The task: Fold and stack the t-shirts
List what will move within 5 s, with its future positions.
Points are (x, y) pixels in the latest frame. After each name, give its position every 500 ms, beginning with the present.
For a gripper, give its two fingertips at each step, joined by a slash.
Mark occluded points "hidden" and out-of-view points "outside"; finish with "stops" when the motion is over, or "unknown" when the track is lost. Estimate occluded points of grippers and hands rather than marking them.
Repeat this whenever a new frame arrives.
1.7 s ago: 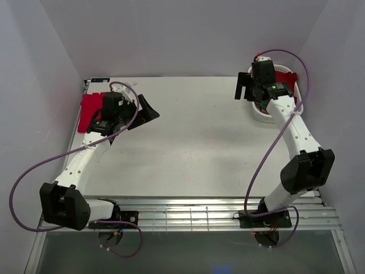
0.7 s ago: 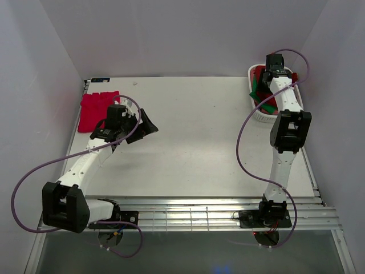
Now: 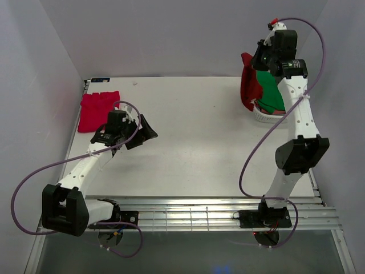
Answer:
dark red t-shirt: (253, 83) (225, 111) (203, 135) (203, 135) (204, 135) (203, 136) (188, 132) (170, 135) (181, 157) stops
robot's left gripper: (143, 142)/(157, 135) (141, 145)/(155, 138) (141, 147)/(154, 140) (138, 152)/(152, 146) (136, 155)/(150, 148) (135, 158)/(149, 151) (133, 155)/(147, 149) (130, 152)/(144, 144) (132, 153)/(146, 145) (126, 162)/(142, 152) (127, 164)/(142, 155)
robot's right gripper: (252, 62)/(252, 62) (235, 114)/(242, 115) (206, 142)/(216, 141) (169, 136)/(178, 132) (173, 135)/(182, 131) (178, 134)/(178, 134) (162, 116)/(162, 116) (215, 104)/(215, 104) (217, 140)/(227, 139) (180, 173)/(188, 169) (180, 176)/(188, 172)

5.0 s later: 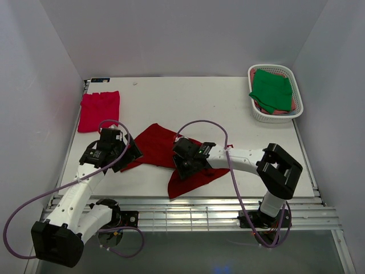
dark red t-shirt: (181, 158) (180, 158) (180, 158) (180, 158) (180, 158) (178, 156) (173, 145) (171, 154) (170, 178) stops
robot's left gripper: (127, 165)/(142, 155) (126, 166)/(141, 157) (126, 167)/(141, 157) (126, 167)/(141, 157) (126, 169)/(141, 159) (126, 169)/(141, 159) (126, 148)/(142, 138) (135, 148)/(149, 139) (131, 166)/(148, 159) (126, 172)/(143, 164) (126, 167)/(143, 160)
robot's right gripper: (180, 176)/(188, 173) (181, 174)/(188, 171) (171, 191)/(177, 186) (170, 198)/(176, 193) (165, 197)/(172, 192) (170, 193)/(170, 193) (175, 110)/(175, 110) (225, 111)/(225, 111) (216, 140)/(216, 139) (209, 157)/(212, 156) (210, 171)/(217, 169)

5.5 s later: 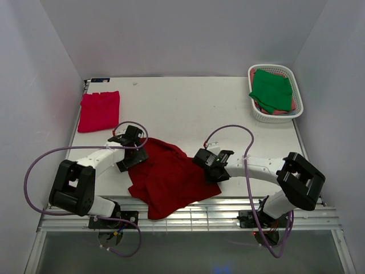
dark red t-shirt: (170, 178) (170, 178) (169, 178) (169, 178) (170, 178) (170, 178) (170, 178) (170, 178) (169, 178) (173, 169) (179, 140)
robot's left gripper: (127, 169)/(142, 161) (124, 168)/(140, 160) (124, 172)/(140, 163) (124, 171)/(140, 162) (123, 172)/(138, 164) (128, 171)/(133, 168) (127, 169)/(132, 167) (127, 169)/(131, 167) (127, 167)/(131, 165) (127, 159)/(127, 159) (109, 97)/(109, 97)
robot's right gripper: (212, 179)/(221, 178) (208, 181)/(216, 180) (204, 182)/(212, 181) (205, 182)/(213, 181) (219, 180)/(227, 178) (215, 172)/(224, 171) (204, 169)/(213, 167) (207, 173)/(216, 171) (206, 181)/(212, 180) (216, 172)/(216, 172) (240, 104)/(240, 104)

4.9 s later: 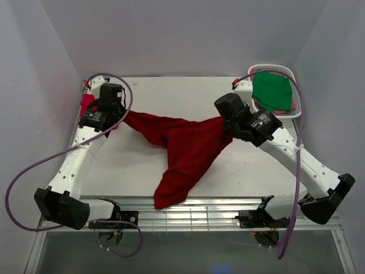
dark red t-shirt: (185, 150) (162, 116) (182, 104) (196, 139) (196, 124) (196, 103) (194, 101) (193, 116) (193, 127) (192, 130) (192, 130)
robot's left gripper: (117, 110)/(117, 110) (80, 73)/(80, 73) (65, 75)/(65, 75) (65, 87)/(65, 87) (134, 61)/(134, 61) (112, 21)/(112, 21) (131, 111)/(131, 111) (128, 143)/(128, 143) (117, 154)/(135, 147) (121, 143)/(138, 136) (123, 141)/(139, 134)
robot's right gripper: (232, 118)/(232, 118) (262, 74)/(262, 74) (330, 56)/(330, 56) (333, 52)/(333, 52) (268, 48)/(268, 48) (305, 8)/(305, 8) (231, 117)/(231, 117) (226, 156)/(226, 156) (224, 192)/(232, 190) (218, 175)/(226, 174) (215, 166)/(220, 165)

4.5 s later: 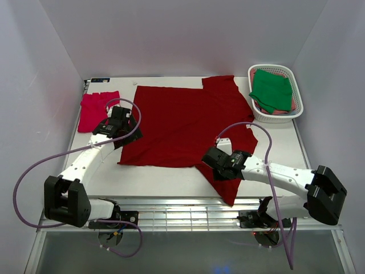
robot's left gripper: (121, 144)/(138, 136) (123, 141)/(139, 134) (122, 140)/(138, 132) (121, 140)/(138, 132) (119, 140)/(136, 132) (119, 141)/(136, 133) (133, 127)/(135, 126) (143, 129)/(143, 129) (140, 131)/(140, 131) (137, 132)/(137, 132) (142, 121)/(142, 121)
robot's right gripper: (218, 175)/(226, 174) (215, 166)/(220, 165) (215, 169)/(218, 169) (217, 172)/(218, 172) (209, 172)/(209, 172) (197, 197)/(197, 197) (213, 155)/(213, 155) (218, 160)/(218, 160) (218, 165)/(218, 165) (220, 165)/(220, 165) (226, 142)/(226, 142)

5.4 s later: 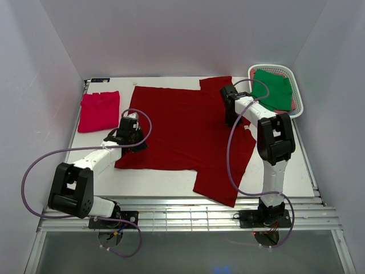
robot's left gripper: (147, 146)/(147, 146) (144, 157)/(144, 157) (142, 163)/(142, 163) (140, 142)/(145, 140) (129, 104)/(144, 99) (124, 97)/(139, 93) (125, 95)/(139, 90) (124, 92)/(137, 87) (127, 91)/(138, 87) (131, 92)/(138, 89) (136, 92)/(136, 92)
robot's right gripper: (234, 128)/(234, 128) (231, 132)/(231, 132) (230, 130)/(230, 130) (228, 119)/(232, 118) (230, 88)/(239, 89) (226, 89)/(234, 91) (225, 87)/(233, 88) (223, 85)/(232, 86) stops

